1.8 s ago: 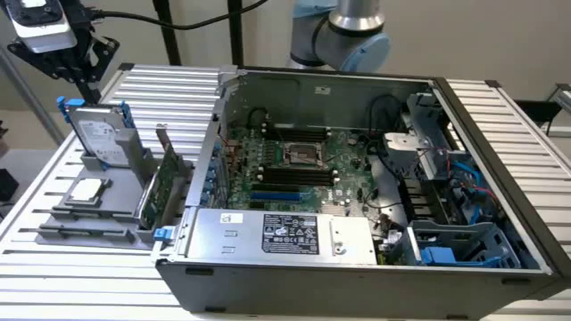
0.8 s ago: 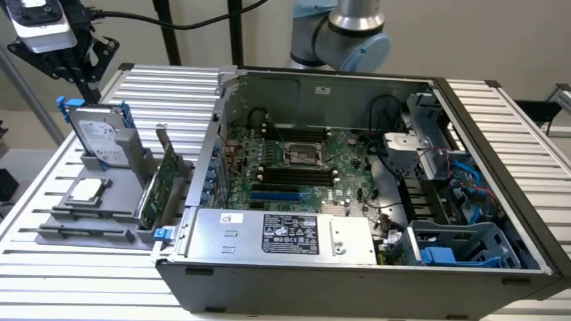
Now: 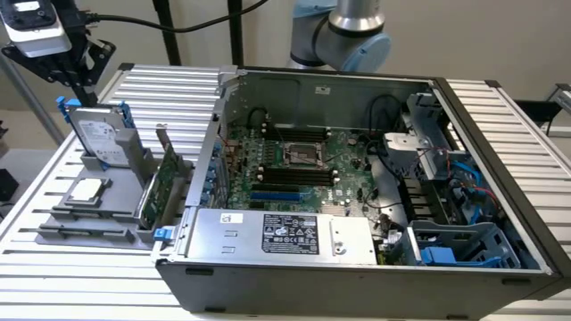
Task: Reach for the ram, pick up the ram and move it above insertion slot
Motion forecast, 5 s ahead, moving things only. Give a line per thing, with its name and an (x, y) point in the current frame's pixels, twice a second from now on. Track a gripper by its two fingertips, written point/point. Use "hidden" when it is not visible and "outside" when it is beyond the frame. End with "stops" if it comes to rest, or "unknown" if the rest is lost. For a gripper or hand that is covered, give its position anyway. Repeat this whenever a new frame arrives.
gripper: (99, 103)/(98, 102) (90, 111)/(90, 111) (82, 120)/(81, 120) (74, 129)/(74, 129) (67, 138)/(66, 138) (59, 146)/(59, 146) (55, 150)/(54, 150) stops

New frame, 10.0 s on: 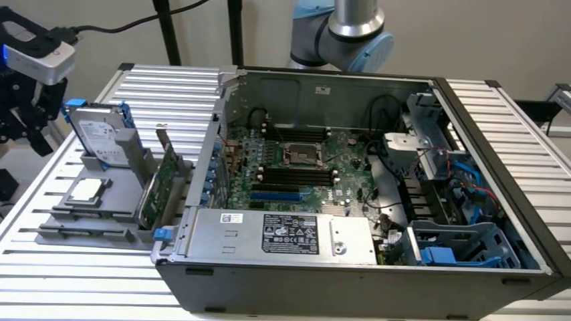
gripper: (53, 152)/(52, 152) (52, 153)/(52, 153) (52, 153)/(52, 153) (52, 154)/(52, 154) (53, 154)/(52, 155) (53, 155)/(53, 155) (53, 155)/(52, 156) (58, 150)/(48, 162) (62, 149)/(47, 167) (65, 154)/(50, 172) (67, 159)/(53, 177)

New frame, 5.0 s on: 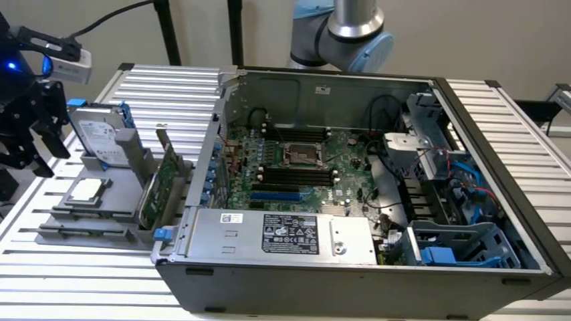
gripper: (67, 159)/(53, 177) (70, 164)/(56, 182) (72, 169)/(59, 188) (73, 175)/(61, 194) (75, 180)/(63, 199) (77, 186)/(65, 205) (78, 193)/(66, 212) (77, 203)/(65, 222) (77, 212)/(65, 232) (79, 217)/(67, 237) (82, 219)/(71, 239)

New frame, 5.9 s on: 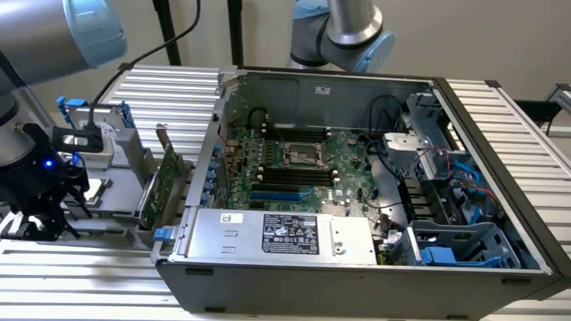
gripper: (86, 225)/(76, 245) (89, 226)/(79, 246) (91, 227)/(82, 246) (92, 227)/(83, 246) (93, 228)/(84, 247) (93, 229)/(84, 248) (92, 233)/(86, 245) (91, 234)/(87, 244) (90, 238)/(89, 240) stops

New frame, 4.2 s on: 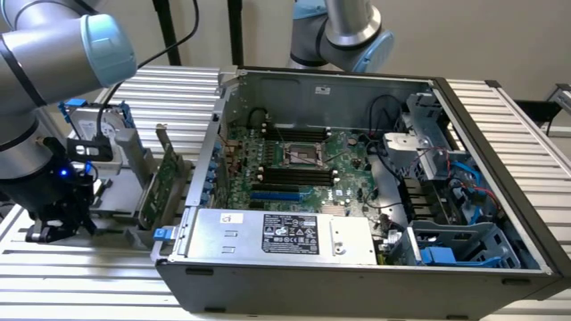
green RAM stick: (84, 232) (84, 232) (83, 232) (83, 232) (83, 232) (82, 231) (80, 229) (77, 226) (73, 220) (69, 213) (68, 204)
gripper: (89, 239)/(88, 240) (88, 240)/(87, 242) (88, 240)/(87, 242) (88, 240)/(87, 242) (88, 240)/(87, 242) (87, 239)/(86, 241) (86, 237)/(85, 239) (83, 233)/(82, 235) (78, 226)/(77, 228) (74, 218)/(73, 220) (73, 208)/(72, 210)

